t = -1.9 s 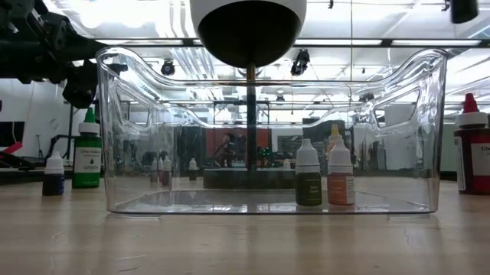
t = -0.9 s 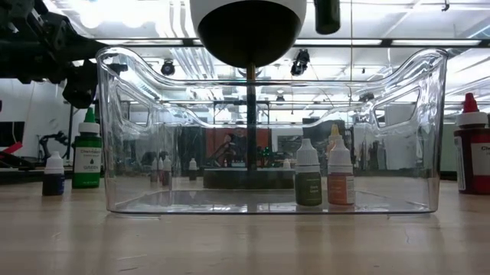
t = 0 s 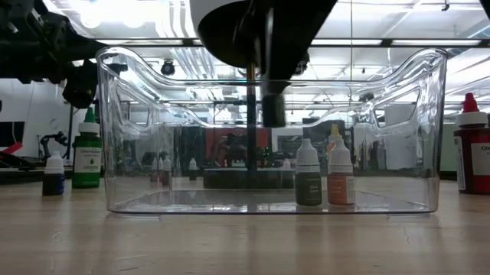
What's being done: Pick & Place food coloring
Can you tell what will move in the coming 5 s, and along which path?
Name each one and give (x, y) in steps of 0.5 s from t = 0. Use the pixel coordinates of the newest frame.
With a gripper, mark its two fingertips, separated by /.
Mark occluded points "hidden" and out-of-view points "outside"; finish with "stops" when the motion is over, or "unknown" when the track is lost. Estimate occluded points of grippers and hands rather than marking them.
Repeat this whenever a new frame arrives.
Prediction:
lime green dropper bottle: (273, 95) (269, 132) (272, 159) (283, 168) (289, 172) stops
robot's right gripper: (277, 92)/(272, 97) (269, 125)/(265, 128) (272, 155)/(267, 156) (285, 163)/(277, 164) (288, 152)/(276, 156) (281, 110)/(269, 121) (258, 33)/(250, 56) outside/(284, 1) outside outside outside

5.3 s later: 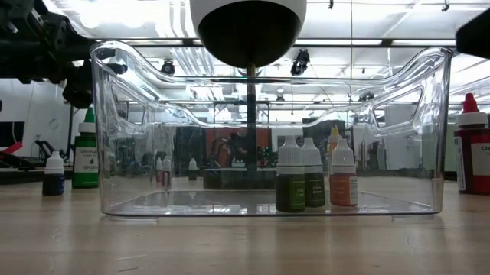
deep green dropper bottle: hidden hidden hidden hidden hidden hidden hidden hidden (389, 5) (350, 57) (351, 100)
robot's right gripper: outside outside outside outside outside outside outside outside outside/(385, 2) (353, 50)/(342, 54) (357, 95)/(345, 98)

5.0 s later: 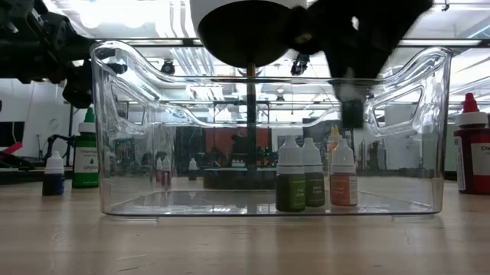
deep green dropper bottle: (351, 100) (366, 131) (371, 144) (367, 151) (355, 154) (358, 166) (365, 180) (372, 194) stops
robot's right gripper: (357, 95)/(345, 98) (378, 128)/(364, 130) (378, 145)/(363, 146) (374, 148)/(360, 149) (364, 149)/(351, 150) (355, 150)/(342, 151) (356, 147)/(334, 149) (354, 137)/(328, 140) (300, 43)/(283, 63) outside/(311, 24) outside

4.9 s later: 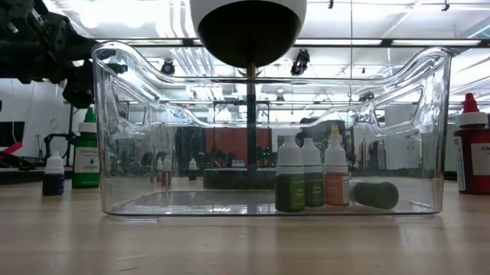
robot's right gripper: outside outside/(445, 34) (460, 78)/(449, 91) (428, 92)/(424, 99) (375, 90)/(378, 94) (332, 90)/(340, 95) (299, 110)/(304, 114) (291, 139)/(293, 142) (286, 152)/(288, 155) (283, 161)/(285, 162) (285, 164)/(286, 165)

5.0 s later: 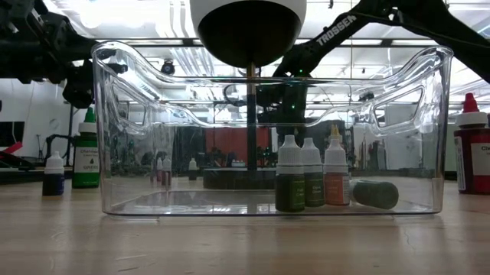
small red dropper bottle: hidden hidden hidden hidden hidden (297, 144) (321, 105) (354, 71) (415, 51) (473, 37) (488, 11)
robot's right gripper: (285, 164)/(286, 165) (284, 166)/(285, 167) (285, 167)/(285, 168) (285, 168)/(285, 168) (286, 167)/(286, 168) (291, 142)/(291, 143) (313, 105)/(314, 106) (350, 72)/(349, 73) (413, 48)/(409, 51) (479, 34)/(469, 38) outside

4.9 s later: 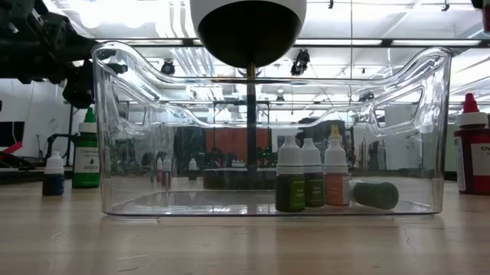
small red dropper bottle: (488, 11) hidden (296, 63) (300, 91) (290, 129) (267, 156) (262, 173) stops
robot's right gripper: outside outside (305, 37)/(299, 42) (300, 89)/(295, 92) (285, 123)/(282, 124) (267, 150)/(264, 151) (261, 168)/(258, 167) (265, 161)/(259, 161) (257, 110)/(249, 120) (271, 49)/(265, 76) (336, 26)/(323, 66)

